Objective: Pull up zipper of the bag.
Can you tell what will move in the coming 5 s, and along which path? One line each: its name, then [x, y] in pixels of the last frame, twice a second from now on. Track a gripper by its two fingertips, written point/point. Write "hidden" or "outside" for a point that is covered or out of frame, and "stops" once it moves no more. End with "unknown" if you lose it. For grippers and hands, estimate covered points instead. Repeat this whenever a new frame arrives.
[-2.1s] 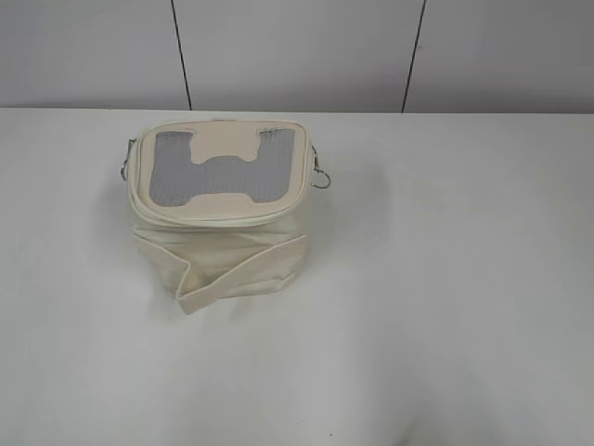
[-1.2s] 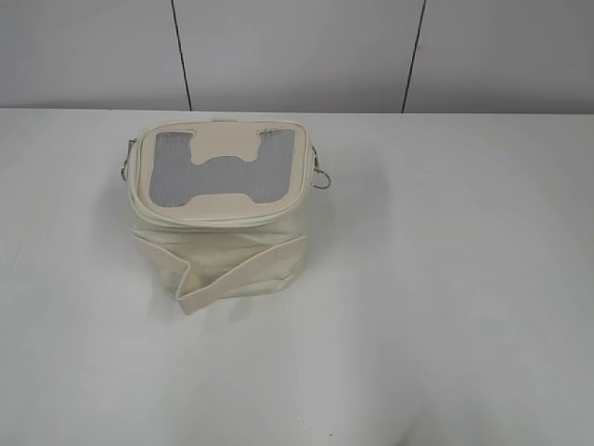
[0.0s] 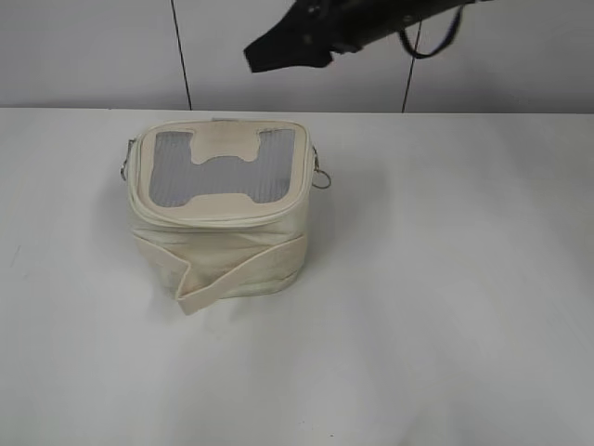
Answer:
cream fabric bag with mesh lid: [220, 209] [220, 209] [220, 209] [220, 209] [220, 209] [220, 209] [220, 209] [220, 209] [219, 210] [216, 215] [212, 219]
metal zipper pull with ring: [126, 161] [126, 161] [123, 156] [122, 154] [122, 154] [122, 154] [122, 153] [121, 149] [115, 151] [101, 176] [109, 180]
robot's left gripper: outside outside outside [58, 68]/[86, 75] [71, 140]/[90, 156] [91, 160]/[113, 178] [97, 149]/[120, 166] [111, 156]/[115, 159] [92, 150]/[92, 150] [80, 195]/[80, 195] [64, 199]/[64, 199]
robot's right gripper: [255, 56]/[269, 47] [182, 109]/[196, 101] [205, 131]/[208, 130] [206, 132]/[208, 131] [207, 134]/[209, 133] [207, 134]/[209, 133] [207, 134]/[209, 133] [206, 134]/[208, 133] [207, 133]/[209, 132] [200, 136]/[203, 136] [194, 139]/[196, 139]

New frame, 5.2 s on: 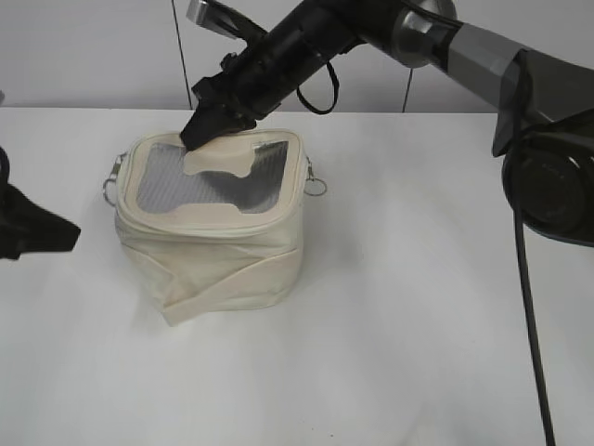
cream fabric bag with mesh lid: [211, 220] [211, 214] [211, 211] [255, 204] stops
metal zipper pull with ring: [112, 181] [122, 160] [126, 149] [153, 164] [153, 166] [151, 166] stops
robot's left gripper: [67, 237]/[67, 237] [48, 214]/[50, 215] [86, 186]/[108, 197] [174, 203]/[192, 217] [122, 212]/[142, 223] [97, 156]/[119, 181] [117, 156]/[137, 186] [128, 149]/[146, 181] [144, 164]/[159, 191] [151, 177]/[153, 182] [146, 184]/[146, 184]
robot's right gripper: [203, 133]/[205, 133] [216, 125]/[218, 125] [208, 132]/[210, 131] [217, 136]/[219, 135] stops

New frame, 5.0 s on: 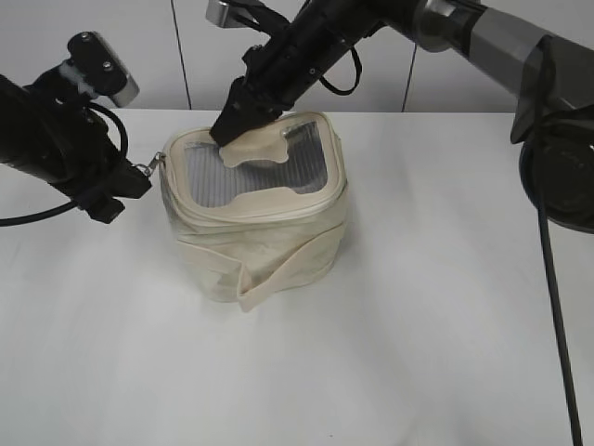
cream fabric bag with mesh lid: [255, 205] [253, 206] [252, 206] [252, 206] [252, 206] [252, 206] [252, 206] [252, 206] [252, 208] [252, 214] [252, 220]
metal zipper pull with ring: [148, 167] [153, 196] [198, 227] [261, 241] [277, 240] [270, 245] [271, 246] [271, 246] [272, 246] [265, 255] [254, 268]
robot's left gripper: [143, 187]/[143, 187] [132, 214]/[132, 214] [180, 287]/[180, 287] [289, 255]/[289, 255] [267, 278]/[281, 297] [146, 206]/[165, 219] [200, 67]/[219, 76] [276, 90]/[293, 97] [281, 121]/[296, 128] [293, 139]/[295, 140] [300, 144]/[301, 146]
robot's right gripper: [219, 137]/[220, 136] [216, 137]/[218, 136] [216, 137]/[218, 137] [213, 136]/[215, 136] [219, 124]/[232, 124] [301, 69]/[316, 72] [403, 138]/[417, 138] [386, 157]/[407, 156] [385, 158]/[406, 158] [383, 198]/[404, 198] [365, 196]/[385, 193]

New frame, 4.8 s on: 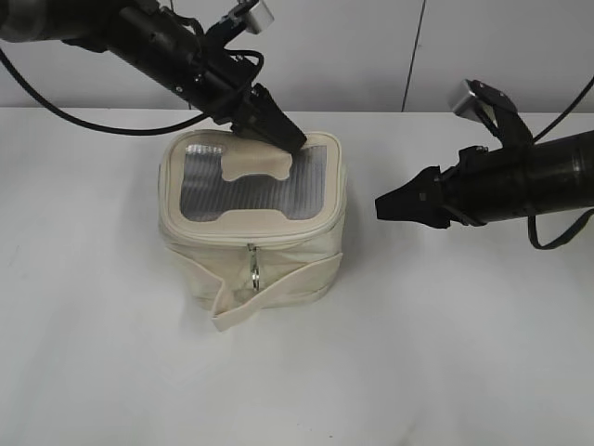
metal zipper pull with ring: hidden hidden hidden [357, 190] [335, 208] [295, 241] [280, 255] [278, 259] stops
robot's left gripper: [300, 145]/[301, 146] [301, 144]/[302, 145] [301, 143]/[302, 144] [302, 143]/[303, 144] [303, 141]/[304, 142] [306, 139]/[307, 140] [316, 144]/[318, 144] [302, 103]/[314, 103] [132, 79]/[151, 83] outside outside
robot's right gripper: [378, 206]/[399, 205] [343, 205]/[365, 199] [334, 197]/[355, 192] [345, 207]/[345, 207] [376, 230]/[377, 229] [307, 289]/[308, 288] [243, 281]/[245, 280] [303, 325]/[335, 311] [536, 390]/[570, 361] outside outside

